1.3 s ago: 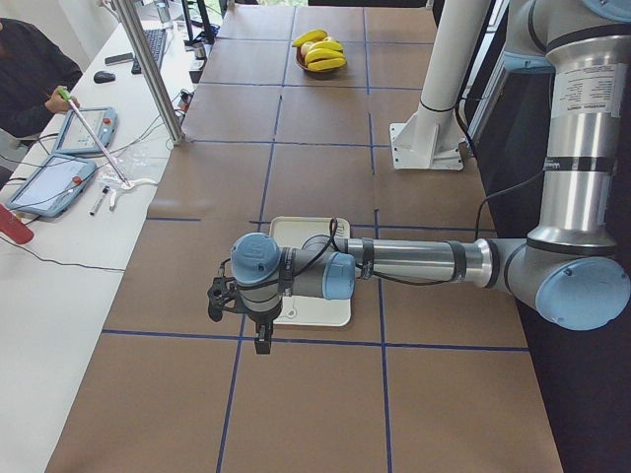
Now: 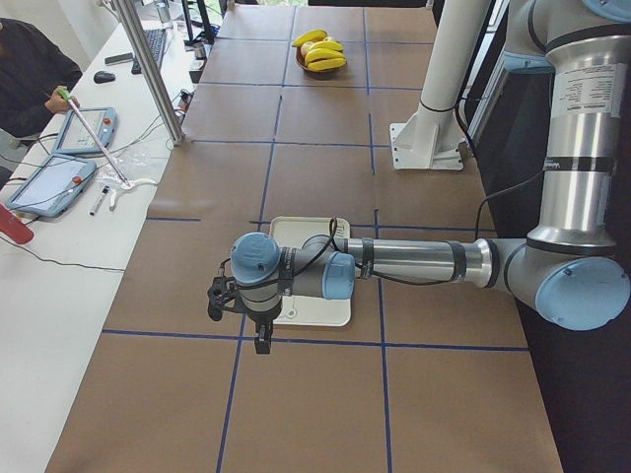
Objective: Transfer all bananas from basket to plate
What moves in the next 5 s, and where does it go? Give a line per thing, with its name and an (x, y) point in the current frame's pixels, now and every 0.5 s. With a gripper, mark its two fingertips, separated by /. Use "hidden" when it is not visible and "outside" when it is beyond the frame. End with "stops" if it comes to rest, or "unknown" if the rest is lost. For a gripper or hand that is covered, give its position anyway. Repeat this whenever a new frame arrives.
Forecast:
yellow banana: (310, 37) (310, 37) (310, 37) (310, 37) (310, 37) (310, 37) (310, 37) (310, 37) (310, 37) (307, 31) (304, 22)
robot's right gripper: outside outside (311, 2)/outside (316, 16)/(311, 8) (320, 28)/(314, 19) (323, 35)/(316, 27) (323, 38)/(317, 30) (323, 39)/(318, 31) (322, 38)/(319, 34) (321, 33)/(318, 29) (320, 20)/(317, 16)

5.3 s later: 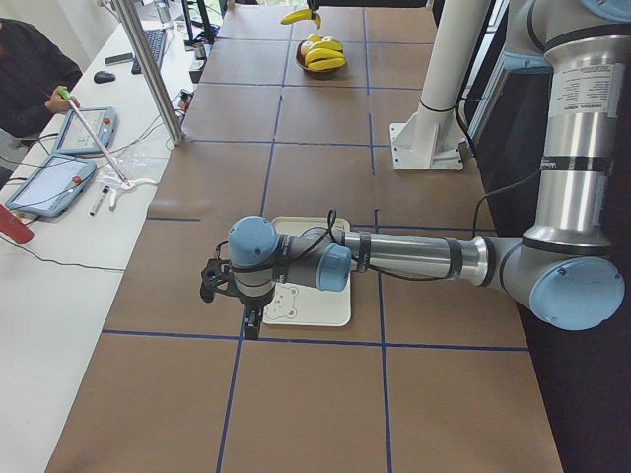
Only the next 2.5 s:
yellow banana: (302, 17) (298, 36) (294, 54) (300, 65) (309, 73) (318, 81)
robot's left gripper: (255, 332)/(262, 297) (244, 283)/(248, 250) (239, 211)/(238, 181) (258, 160)/(253, 132) (274, 125)/(265, 98) (288, 99)/(278, 73)
robot's right gripper: (314, 19)/(311, 17) (300, 32)/(299, 31) (305, 54)/(305, 54) (319, 76)/(317, 76) (327, 85)/(324, 86) (327, 85)/(325, 86)

